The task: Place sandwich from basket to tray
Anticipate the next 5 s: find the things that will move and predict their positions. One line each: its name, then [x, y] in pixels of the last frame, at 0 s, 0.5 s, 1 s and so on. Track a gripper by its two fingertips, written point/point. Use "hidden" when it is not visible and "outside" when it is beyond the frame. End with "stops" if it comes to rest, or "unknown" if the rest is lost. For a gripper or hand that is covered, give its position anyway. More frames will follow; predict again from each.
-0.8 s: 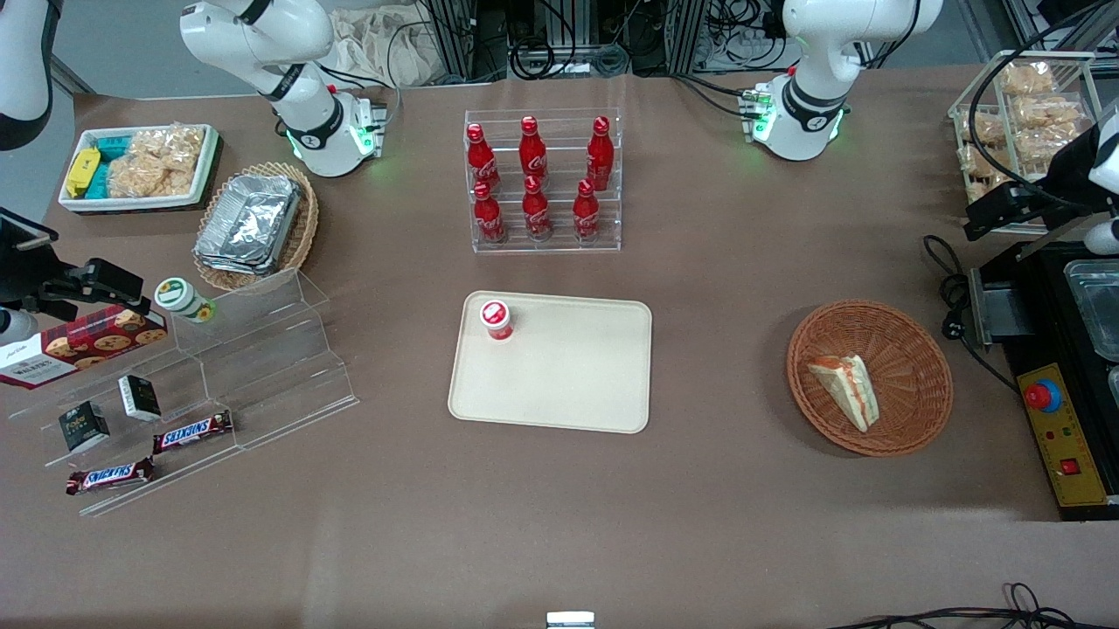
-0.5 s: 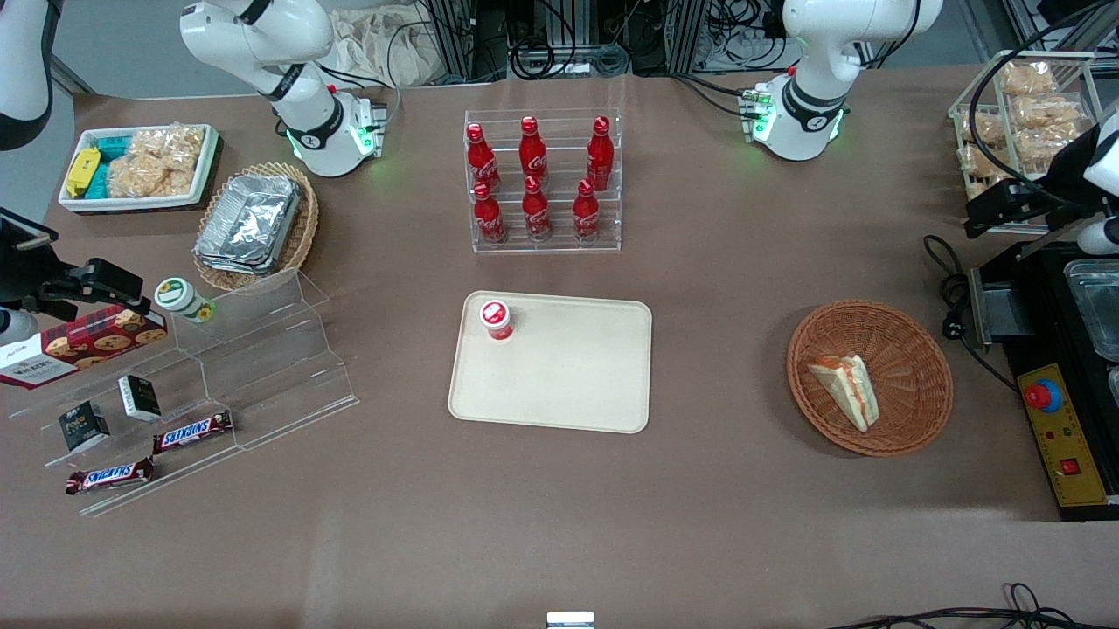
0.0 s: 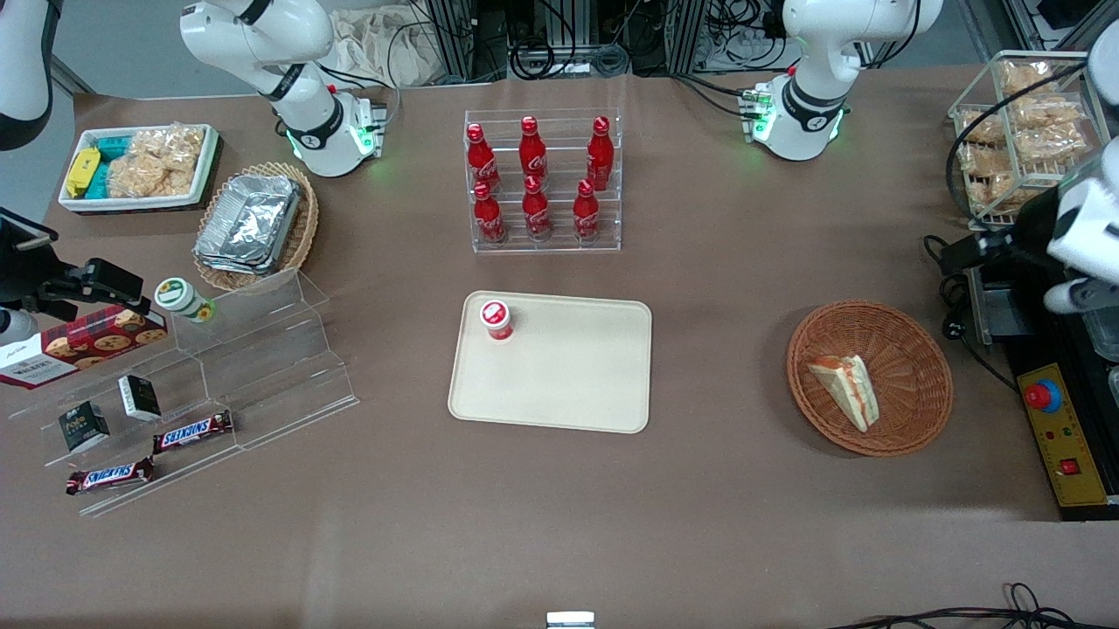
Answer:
wrapped triangular sandwich: [846, 388] [846, 388] [846, 388] [846, 388] [849, 394] [875, 389] [833, 350] [749, 322] [651, 337] [616, 360] [613, 361]
gripper: [949, 278]/[1014, 265] [874, 355]/[928, 336] [847, 395]/[892, 373] [832, 393]/[872, 372] [842, 389]/[858, 380] [869, 394]/[887, 385] [868, 339]/[891, 331] [730, 296]/[754, 289] [621, 326]/[640, 318] [603, 356]/[620, 349] [601, 360]/[622, 352]

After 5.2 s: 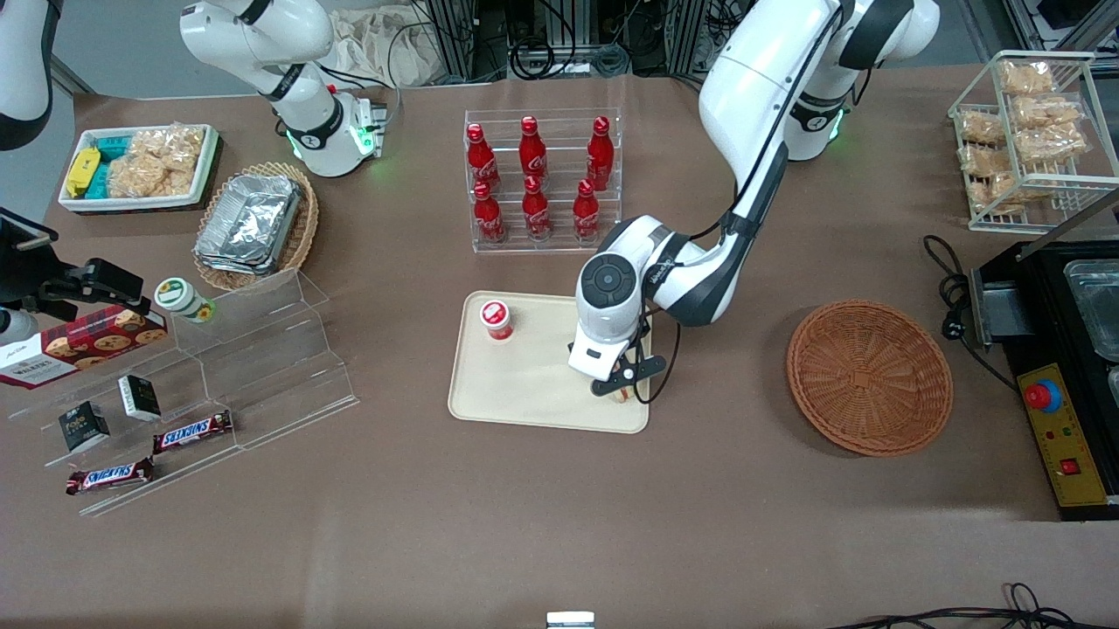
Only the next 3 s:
gripper: [597, 363]/[626, 350] [601, 362]/[649, 339] [744, 354]/[794, 319] [846, 356]/[903, 330] [946, 329]/[1010, 315] [974, 279]/[1043, 273] [975, 253]/[1042, 247]

